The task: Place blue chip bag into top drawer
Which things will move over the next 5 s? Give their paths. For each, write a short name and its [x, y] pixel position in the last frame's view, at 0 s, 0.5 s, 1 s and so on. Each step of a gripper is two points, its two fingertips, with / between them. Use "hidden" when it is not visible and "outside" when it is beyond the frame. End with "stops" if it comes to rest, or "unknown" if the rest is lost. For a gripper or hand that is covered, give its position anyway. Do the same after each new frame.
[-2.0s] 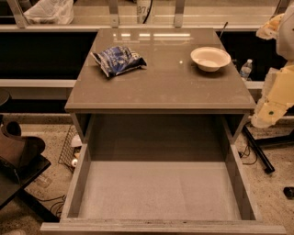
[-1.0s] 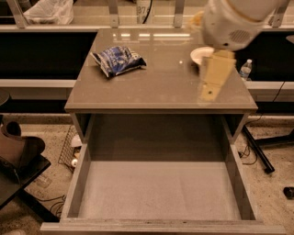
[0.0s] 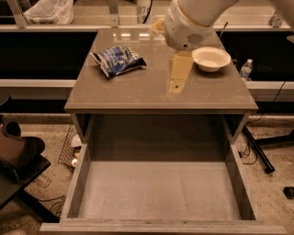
blue chip bag: [119, 61] [119, 61] [119, 61] [119, 61] [119, 61] [119, 61] [118, 61] [117, 60] [117, 60] [121, 53] [129, 39]
robot gripper with yellow fingers: [174, 94]/[151, 31] [152, 88]/[129, 33] [130, 79]/[108, 28] [123, 76]/[103, 26] [117, 75]/[100, 30] [112, 75]/[97, 37] [106, 69]/[98, 48] [103, 64]/[99, 55] [102, 62]/[100, 57] [108, 46]/[106, 42] [125, 20]/[123, 15]

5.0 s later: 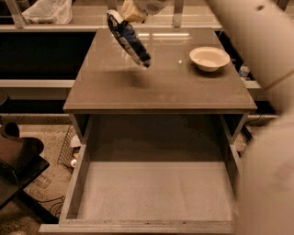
blue chip bag: [129, 39] [132, 72] [133, 83] stops
robot gripper with yellow fingers: [125, 20]/[123, 15] outside outside [127, 13]/[124, 10] [126, 44]/[122, 40] [139, 52]/[136, 48] [144, 55]/[140, 50] [142, 67]/[124, 9] [145, 89]/[115, 30] [137, 89]/[114, 48] [128, 89]/[113, 65]

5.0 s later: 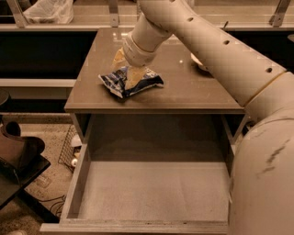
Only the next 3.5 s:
blue chip bag: [131, 82] [130, 81] [130, 81] [142, 75] [162, 75] [160, 95] [165, 131] [178, 146]
robot gripper with yellow fingers: [128, 89]/[113, 65] [121, 82]/[117, 75] [119, 82]/[117, 76] [134, 71]/[131, 65] [156, 68]/[152, 61] [156, 86]/[151, 76] [164, 125]/[161, 112] [177, 140]/[175, 129]

